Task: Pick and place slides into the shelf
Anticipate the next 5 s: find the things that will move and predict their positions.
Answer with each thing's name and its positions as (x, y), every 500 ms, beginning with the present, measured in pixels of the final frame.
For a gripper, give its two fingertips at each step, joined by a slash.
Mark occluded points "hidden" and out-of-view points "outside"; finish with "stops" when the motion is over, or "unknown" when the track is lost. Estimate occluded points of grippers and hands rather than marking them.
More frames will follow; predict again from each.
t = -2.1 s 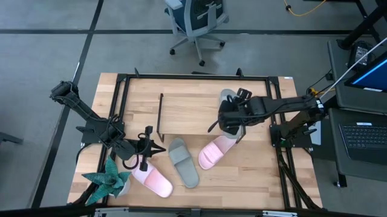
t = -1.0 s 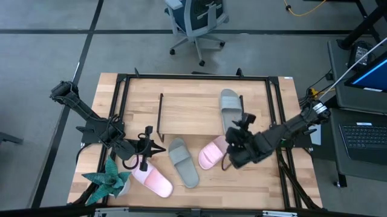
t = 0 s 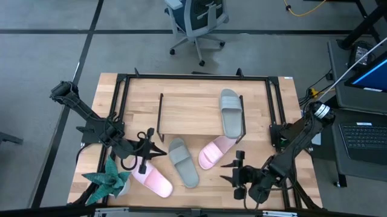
robot's left gripper: (167, 154)/(167, 154) (165, 165)/(165, 165) (172, 170)/(172, 170) (175, 168)/(175, 168) (178, 164)/(178, 167) (179, 162)/(180, 168) (179, 168)/(180, 173) (183, 177)/(183, 181) (186, 179)/(186, 184) (184, 168)/(185, 172) (183, 168)/(184, 172)
robot's right gripper: (220, 176)/(221, 168) (217, 183)/(216, 174) (211, 173)/(211, 165) (211, 171)/(211, 163) (212, 171)/(212, 163) (212, 171)/(212, 163) (212, 171)/(212, 162) (212, 171)/(212, 162) (212, 170)/(212, 162) stops

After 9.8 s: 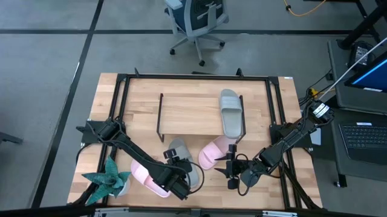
robot's left gripper: (182, 161)/(184, 168) (181, 161)/(183, 167) (180, 160)/(182, 166) (179, 159)/(181, 165) (179, 157)/(180, 162) (178, 156)/(180, 160) (178, 158)/(179, 159) (179, 158)/(179, 158) (175, 162)/(175, 162) stops

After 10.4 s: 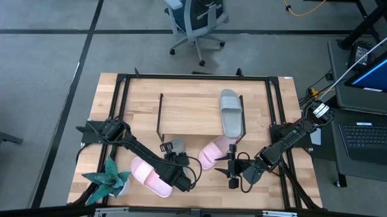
gray slide sandal: (181, 163) (179, 165) (181, 167) (189, 164) (197, 154) (200, 134) (200, 118) (200, 114) (207, 114) (209, 112) (208, 111)
robot's left gripper: (174, 155)/(174, 156) (173, 156)/(173, 156) (180, 155)/(180, 155) (187, 151)/(187, 151) (194, 141)/(194, 141) (197, 120)/(197, 120) (196, 105)/(196, 106) (196, 102)/(196, 102) (203, 100)/(203, 100) (205, 99)/(206, 99) (205, 97)/(205, 97)
robot's right gripper: (214, 169)/(215, 161) (217, 175)/(216, 167) (221, 181)/(220, 172) (222, 179)/(221, 170) (221, 178)/(221, 169) (227, 172)/(226, 164) (233, 167)/(232, 158) (238, 160)/(237, 152) (242, 158)/(240, 149) stops

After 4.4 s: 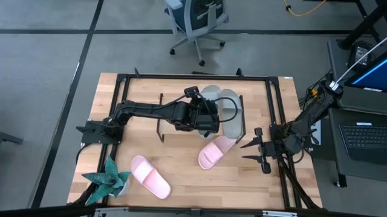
gray slide sandal: (209, 112) (208, 111) (204, 112) (202, 113) (198, 115) (193, 121) (192, 136) (192, 113) (190, 107) stops
robot's left gripper: (205, 99)/(205, 99) (205, 96)/(205, 96) (199, 101)/(199, 101) (199, 102)/(199, 102) (196, 102)/(196, 102) (189, 105)/(189, 105) (190, 120)/(190, 120) (186, 100)/(186, 100) (186, 95)/(186, 95) stops
robot's right gripper: (242, 157)/(241, 148) (244, 156)/(242, 147) (242, 154)/(241, 145) (238, 141)/(239, 132) (228, 135)/(229, 126) (224, 138)/(225, 129) (224, 139)/(225, 130) (220, 126)/(222, 117) (200, 113)/(202, 104) (189, 107)/(192, 99) (191, 102)/(193, 94)

